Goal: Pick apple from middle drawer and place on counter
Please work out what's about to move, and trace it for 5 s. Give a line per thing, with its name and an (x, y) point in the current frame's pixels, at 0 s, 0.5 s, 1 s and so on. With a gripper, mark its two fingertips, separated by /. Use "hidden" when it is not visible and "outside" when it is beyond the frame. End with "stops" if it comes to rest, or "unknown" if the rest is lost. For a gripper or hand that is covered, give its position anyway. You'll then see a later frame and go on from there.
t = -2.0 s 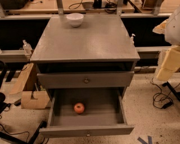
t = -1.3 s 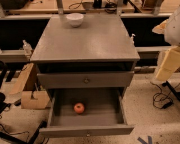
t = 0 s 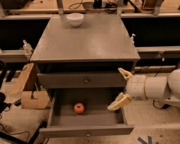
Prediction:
robot gripper: (118, 69)/(108, 108) (118, 67)/(107, 106) (112, 70)/(101, 108) (101, 81)/(90, 116) (90, 90)/(79, 122) (83, 93)/(73, 122) (82, 93)/(73, 122) (82, 93)/(73, 119) (81, 94)/(73, 119) (79, 96)/(73, 119) (77, 99)/(72, 117)

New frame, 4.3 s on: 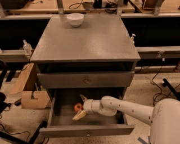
red apple: (79, 108) (78, 108) (77, 109) (76, 109) (74, 110) (74, 110) (81, 108) (88, 106) (96, 94) (104, 79) (105, 75)
robot gripper: (80, 95)/(73, 119) (78, 98)/(72, 117) (76, 101)/(72, 115) (75, 103)/(71, 114) (72, 104)/(70, 115) (72, 104)/(70, 116) (78, 101)/(76, 115) (84, 99)/(82, 113) (93, 86)/(89, 101) (101, 70)/(96, 85) (102, 66)/(97, 81)

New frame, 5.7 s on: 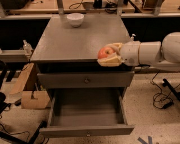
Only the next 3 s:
red apple: (107, 56) (107, 39) (104, 30) (103, 32) (104, 39) stops
robot gripper: (104, 47)/(98, 61) (104, 31)/(99, 44) (102, 22)/(97, 33) (101, 26)/(96, 35) (102, 33)/(97, 40) stops

